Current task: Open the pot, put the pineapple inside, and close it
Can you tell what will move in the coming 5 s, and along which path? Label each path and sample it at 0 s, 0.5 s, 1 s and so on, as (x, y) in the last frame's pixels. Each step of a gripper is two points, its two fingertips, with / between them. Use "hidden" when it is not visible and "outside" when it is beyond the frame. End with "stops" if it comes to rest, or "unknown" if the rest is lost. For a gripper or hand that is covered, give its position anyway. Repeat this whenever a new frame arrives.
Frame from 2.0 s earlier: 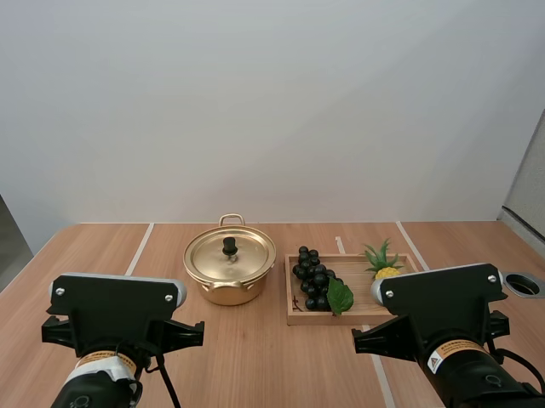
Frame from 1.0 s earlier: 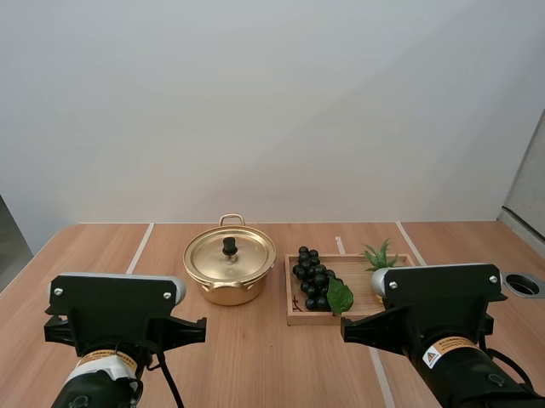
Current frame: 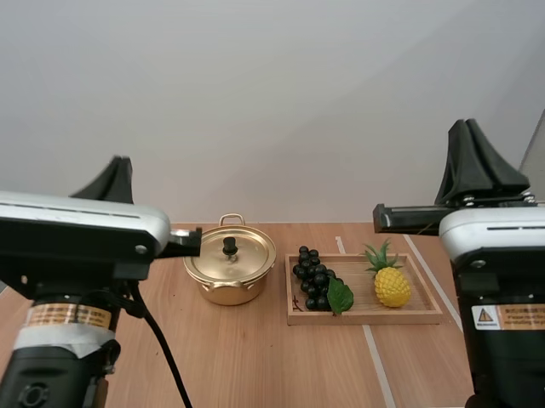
robot's left gripper: (122, 166)/(122, 166) outside outside (165, 103)/(165, 103) (204, 141)/(204, 141) (201, 169)/(201, 169) (205, 191)/(205, 191) (202, 209)/(232, 218) (205, 221)/(236, 231) (218, 239)/(247, 250) (215, 235)/(243, 248)
robot's right gripper: (461, 129)/(461, 129) outside (459, 37)/(459, 37) (440, 112)/(440, 112) (427, 151)/(427, 151) (414, 159)/(414, 159) (402, 202)/(402, 202) (393, 206)/(417, 201) (384, 223)/(424, 212) (383, 229)/(423, 218) (382, 224)/(421, 214)

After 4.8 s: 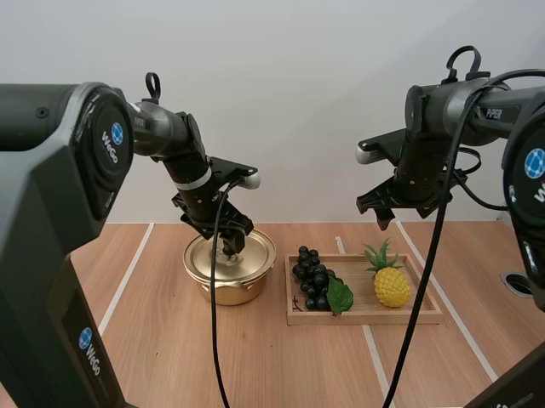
gold pot lid with black knob: (230, 253) (230, 253) (230, 253) (230, 253) (224, 220) (211, 180) (207, 178) (207, 178) (207, 178) (207, 178) (206, 158)
robot's left gripper: (214, 237)/(242, 249) (216, 235)/(244, 248) (219, 242)/(247, 253) (230, 247)/(242, 251) (230, 210)/(240, 214) (212, 163)/(224, 170) stops
robot's right gripper: (382, 226)/(422, 215) (382, 224)/(421, 214) (382, 224)/(421, 214) (381, 222)/(420, 211) (380, 220)/(421, 212) (375, 239)/(416, 235) (373, 271)/(414, 267) (371, 287)/(411, 283) (372, 292)/(412, 287) (370, 298)/(408, 292) (374, 297)/(407, 292)

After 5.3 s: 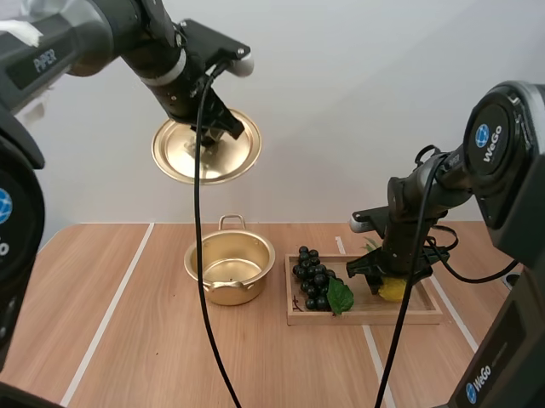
gold pot lid with black knob: (206, 146) (205, 0) hidden hidden hidden hidden hidden hidden hidden hidden hidden
yellow toy pineapple: (389, 272) (393, 224) (393, 101) (287, 138) (238, 196) (238, 225) (241, 246) (241, 257) (238, 263) (234, 267) (234, 267)
robot's left gripper: (209, 129)/(221, 137) outside outside outside outside outside outside outside stops
robot's right gripper: (374, 291)/(408, 286) (377, 244)/(412, 239) (370, 120)/(409, 114) (271, 160)/(303, 149) (228, 221)/(256, 206) (229, 249)/(255, 234) (231, 269)/(256, 254) (231, 280)/(256, 265) (230, 282)/(254, 267) (227, 281)/(254, 265) (226, 276)/(253, 260)

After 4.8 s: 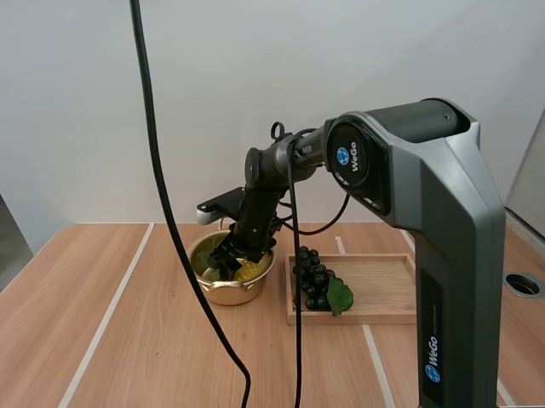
gold pot lid with black knob: hidden hidden hidden hidden hidden (192, 0) (215, 44) (221, 151) (224, 223) (224, 242) (225, 251)
robot's left gripper: outside outside outside outside outside outside (214, 27)/(230, 32) (227, 152)/(239, 155) (225, 218)/(236, 222) (224, 235)/(235, 240) (227, 238)/(238, 242)
robot's right gripper: (227, 280)/(254, 264) (222, 248)/(250, 231) (244, 193)/(274, 171) (344, 129)/(382, 102) (434, 70)/(455, 63) (437, 68)/(437, 68) (410, 131)/(410, 131) (399, 155)/(399, 155) stops

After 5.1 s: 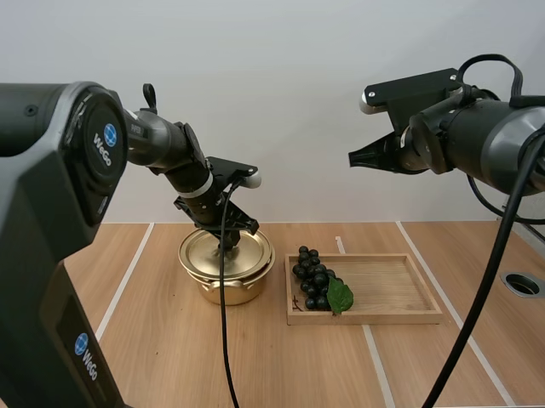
robot's left gripper: (228, 238)/(239, 242) (230, 237)/(241, 242) (231, 239)/(242, 243) (231, 239)/(242, 243) (221, 238)/(250, 249) (221, 179)/(251, 192) (201, 30)/(245, 51) outside outside (124, 97)/(125, 97) (127, 161)/(128, 161)
robot's right gripper: (398, 155)/(398, 155) (398, 155)/(398, 155) (398, 155)/(398, 155) (398, 155)/(398, 155) (398, 155)/(398, 155) (397, 163)/(397, 163) (392, 168)/(392, 168) (427, 142)/(428, 142) (442, 127)/(442, 127) (442, 126)/(442, 126) (429, 125)/(429, 125)

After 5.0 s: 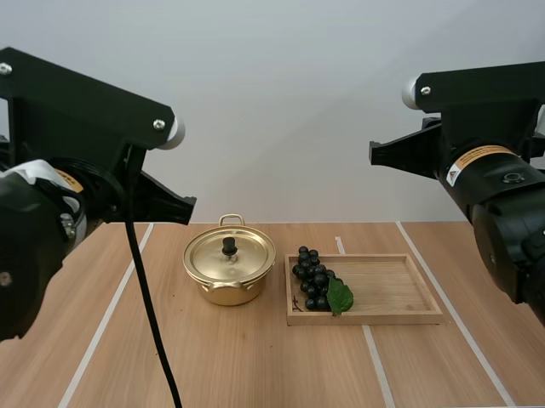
robot's left gripper: (127, 161)/(128, 161) (137, 212)/(137, 212) (157, 249)/(157, 249) (152, 255)/(152, 255) (153, 224)/(154, 224) (168, 275)/(168, 275) (173, 306)/(173, 306) (172, 308)/(172, 308) (173, 309)/(173, 309) (170, 306)/(170, 306) (170, 295)/(170, 295)
robot's right gripper: (429, 125)/(429, 125) (425, 166)/(425, 166) (423, 207)/(423, 207) (385, 235)/(385, 235) (383, 247)/(383, 247) (401, 256)/(401, 256) (394, 301)/(394, 301) (394, 303)/(394, 303) (394, 303)/(394, 303) (400, 302)/(400, 302) (400, 302)/(400, 302)

